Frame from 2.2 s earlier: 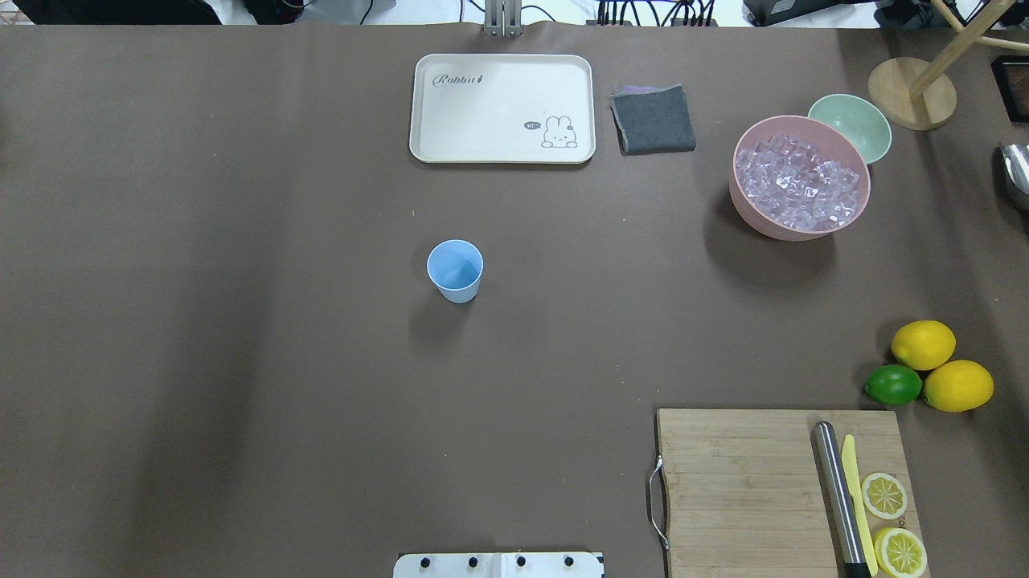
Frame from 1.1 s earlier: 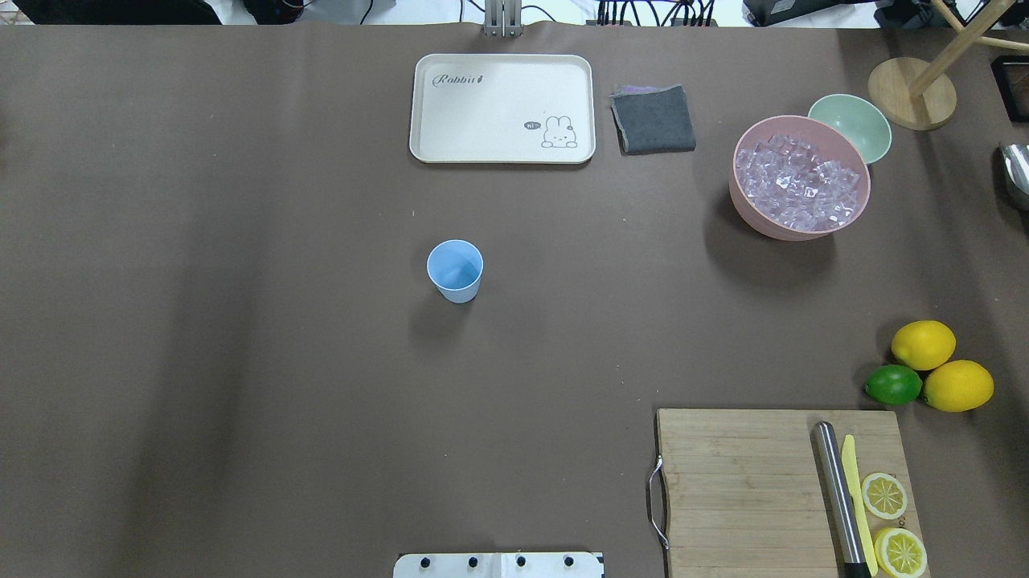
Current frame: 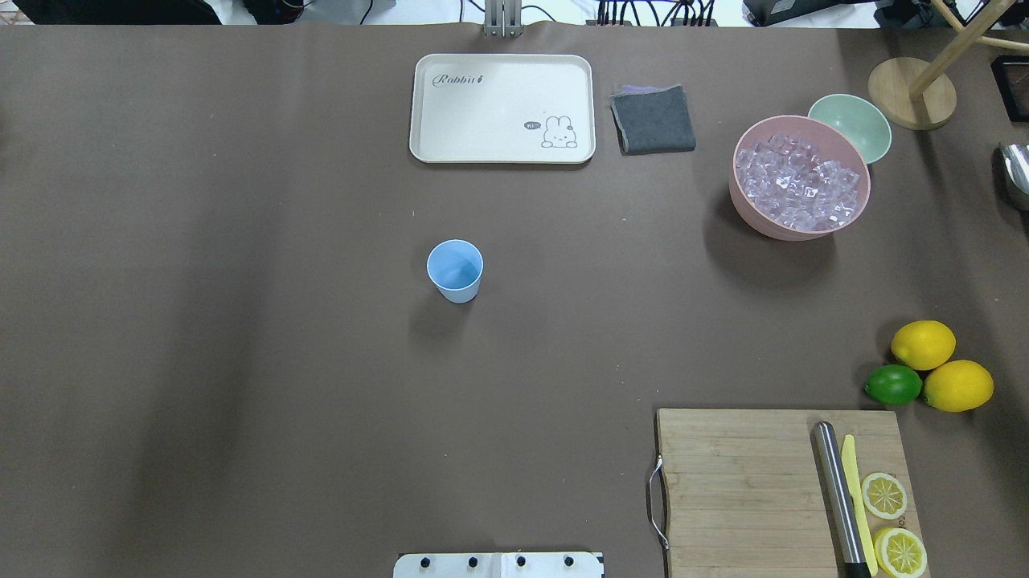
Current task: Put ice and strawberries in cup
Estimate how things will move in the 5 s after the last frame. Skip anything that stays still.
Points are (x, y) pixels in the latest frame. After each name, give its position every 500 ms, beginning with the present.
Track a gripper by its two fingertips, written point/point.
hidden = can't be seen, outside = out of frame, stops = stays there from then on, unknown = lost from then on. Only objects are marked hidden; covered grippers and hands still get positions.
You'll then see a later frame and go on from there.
robot's right gripper: outside outside outside outside (920, 168)/(980, 155) (846, 148)/(904, 131) (800, 148)/(851, 129) (781, 170)/(825, 152) (778, 187)/(819, 169) (781, 187)/(819, 169) (774, 179)/(813, 162)

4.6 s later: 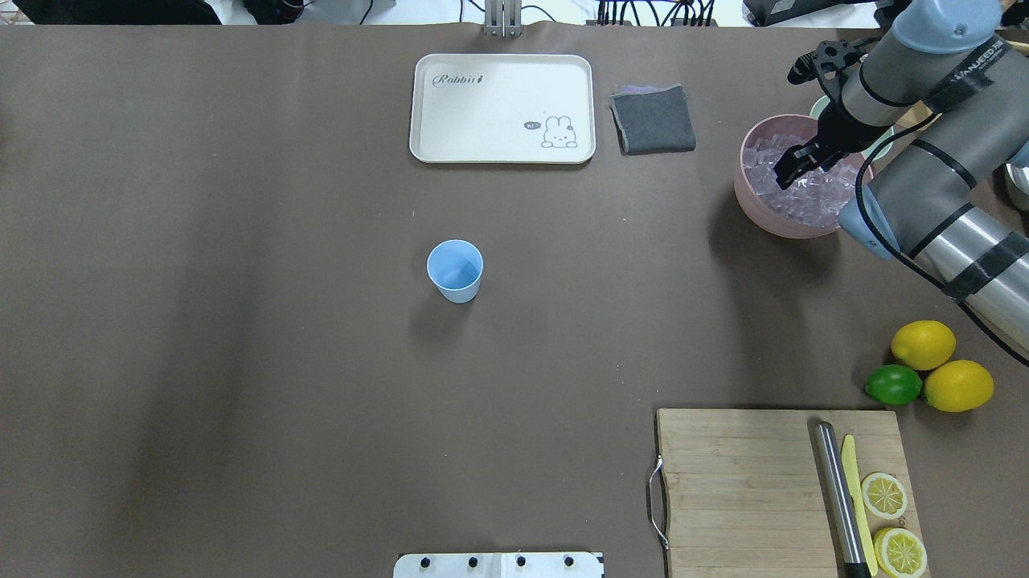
clear ice cube: (791, 178) (791, 179) (791, 181) (791, 181) (791, 181) (792, 178) (793, 173) (806, 146) (732, 124) (621, 178) (505, 241)
robot's right gripper: (780, 185)/(818, 167) (772, 180)/(811, 162) (772, 185)/(806, 170) (774, 187)/(807, 173) (776, 186)/(803, 174) (775, 184)/(801, 172) (780, 177)/(797, 170) (793, 147)/(811, 140) (722, 117)/(742, 114) (548, 186)/(570, 188) (464, 243)/(486, 245)

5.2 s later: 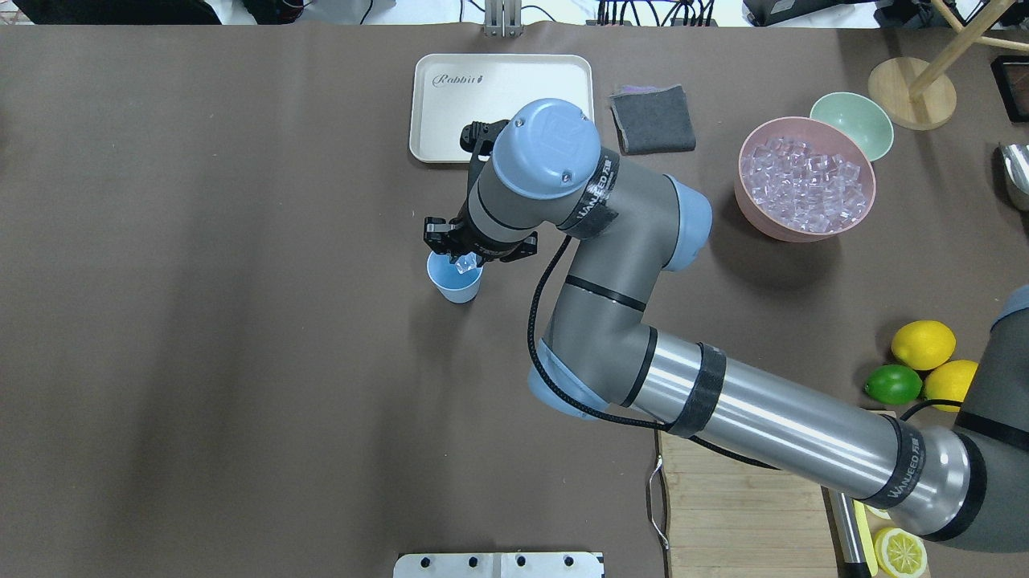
clear ice cube: (466, 262) (459, 274) stops
robot's right gripper: (454, 256)/(476, 258) (443, 261)/(465, 264) (432, 241)/(490, 248) (553, 177)/(618, 178) (720, 145)/(779, 124) (811, 138)/(860, 107) (833, 166)/(867, 143) (830, 188)/(857, 169) (828, 206)/(857, 186) (825, 218)/(853, 198) (827, 217)/(854, 196)

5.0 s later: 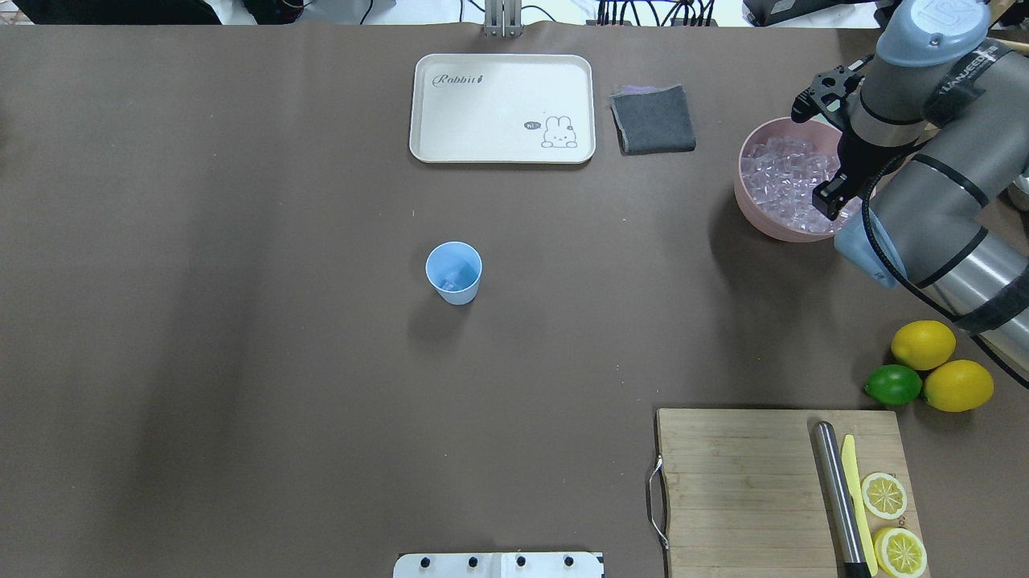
clear ice cube: (844, 214) (844, 214) (844, 214) (844, 216) (844, 217) (846, 217) hidden hidden (672, 176) (533, 234) (474, 260)
robot's right gripper: (827, 217)/(854, 196) (833, 215)/(860, 195) (834, 216)/(861, 196) (831, 222)/(857, 202) (832, 223)/(855, 205) (838, 219)/(849, 211) (840, 202)/(852, 193) (804, 150)/(817, 143) (652, 172)/(667, 169) (507, 238)/(522, 239) (466, 260)/(481, 261)

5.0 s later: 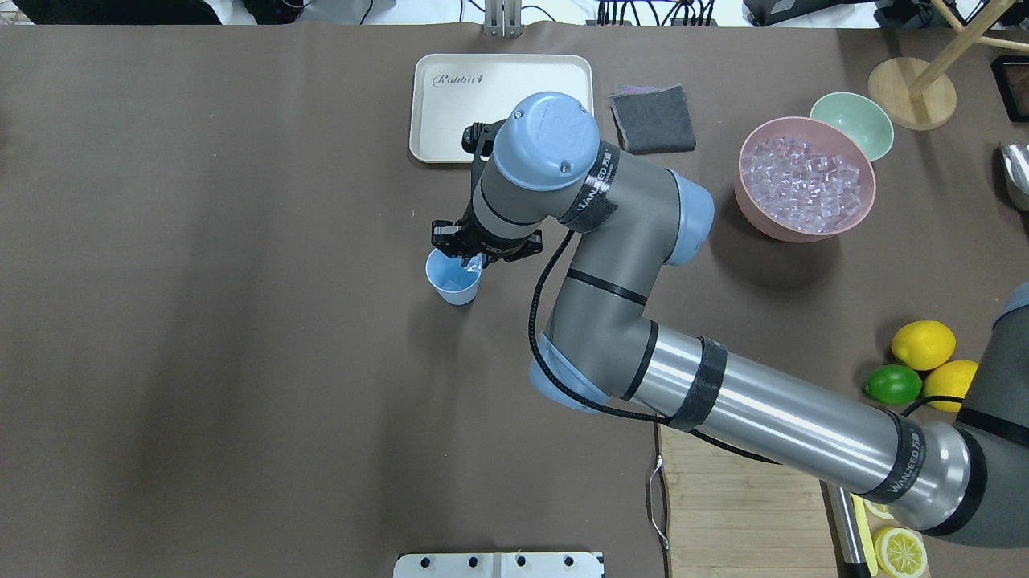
robot's right gripper: (465, 260)/(480, 261) (449, 264)/(467, 266) (426, 240)/(484, 247) (503, 160)/(571, 171) (678, 147)/(742, 140) (786, 143)/(846, 127) (830, 140)/(897, 138) (781, 178)/(840, 174) (779, 206)/(828, 199) (784, 215)/(829, 208) (794, 224)/(839, 217)

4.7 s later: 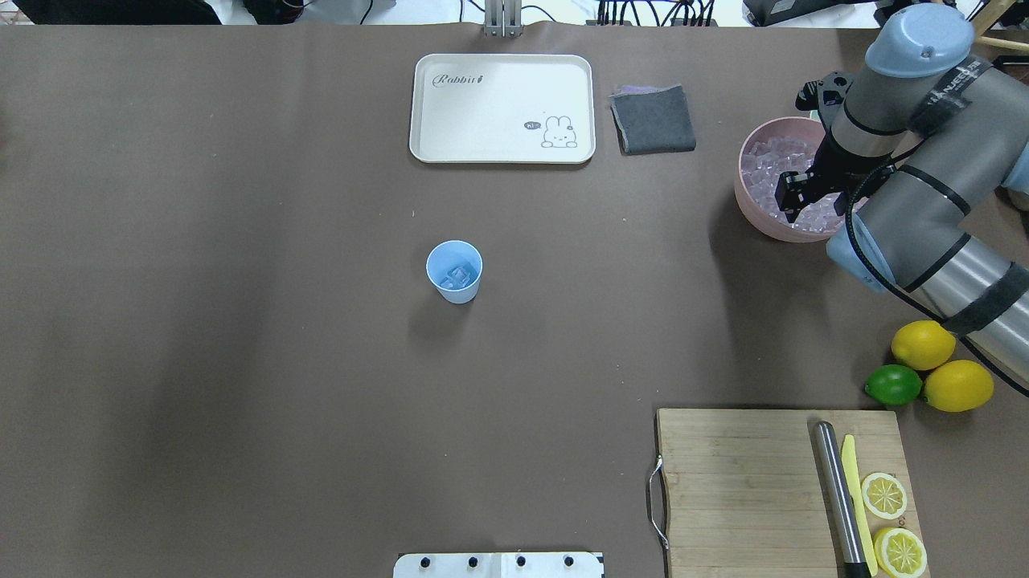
clear ice cube: (812, 220) (812, 220) (813, 223) (814, 213) (805, 177) (756, 132) (597, 175) (486, 230) (459, 249) (456, 265) (455, 275)
robot's right gripper: (789, 219)/(833, 212) (794, 225)/(839, 219) (796, 227)/(824, 223) (794, 221)/(817, 218) (800, 180)/(824, 177) (741, 131)/(765, 131) (580, 174)/(604, 178) (457, 233)/(482, 238) (443, 246)/(467, 251) (434, 242)/(481, 253) (481, 204)/(546, 222)

